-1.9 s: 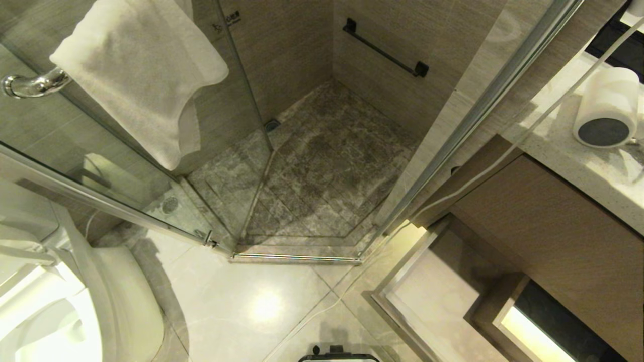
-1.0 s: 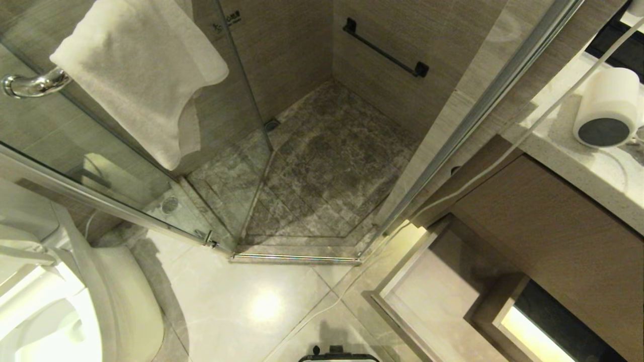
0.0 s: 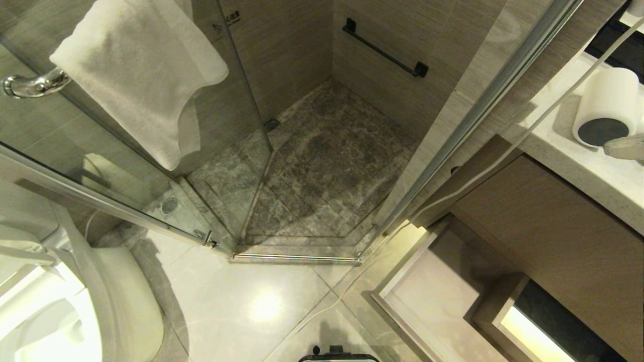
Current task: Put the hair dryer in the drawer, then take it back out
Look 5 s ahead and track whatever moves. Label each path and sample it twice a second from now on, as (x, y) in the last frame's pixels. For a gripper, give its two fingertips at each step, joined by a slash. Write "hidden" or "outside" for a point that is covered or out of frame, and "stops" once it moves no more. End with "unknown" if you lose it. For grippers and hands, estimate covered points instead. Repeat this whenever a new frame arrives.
light wooden drawer: (506, 340) (506, 340) (506, 340) (506, 340) (506, 340) (506, 340) (505, 335) (504, 325) (502, 314) (500, 300) (502, 296)
robot's right gripper: (598, 152)/(598, 151) (592, 190)/(593, 189) (643, 250)/outside outside outside outside stops

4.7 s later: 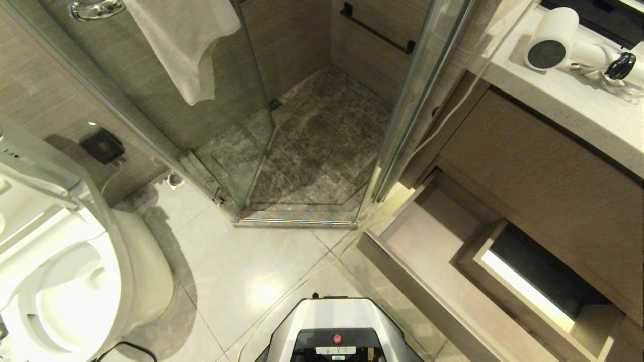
light wooden drawer: (499, 297) (504, 296) (515, 294) (529, 296) (545, 306) (563, 321) (568, 326) (512, 292) (457, 258) (419, 241) (401, 235)

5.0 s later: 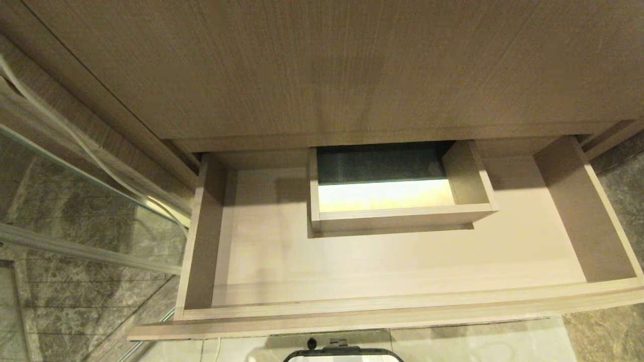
light wooden drawer: (401, 235) (401, 235) (401, 235) (401, 235) (401, 235) (401, 235) (401, 235) (399, 226) (394, 197) (386, 143) (382, 122)
robot's right gripper: outside outside outside outside outside outside (607, 349)/(609, 349) (580, 316)/(582, 316) (556, 262)/(558, 262) (531, 172)/(532, 172) (553, 225)/(554, 225)

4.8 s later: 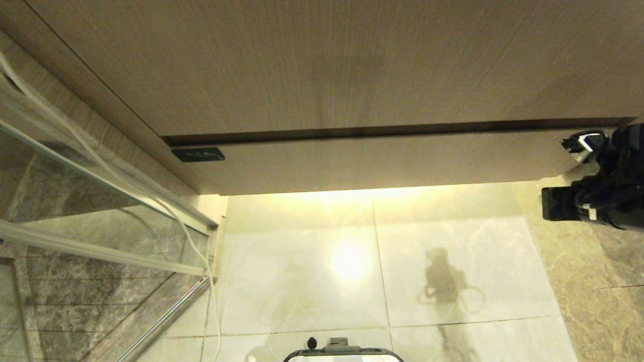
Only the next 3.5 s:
robot's right gripper: (540, 199)/(541, 199) (602, 279)/(604, 279) outside outside outside outside outside unknown

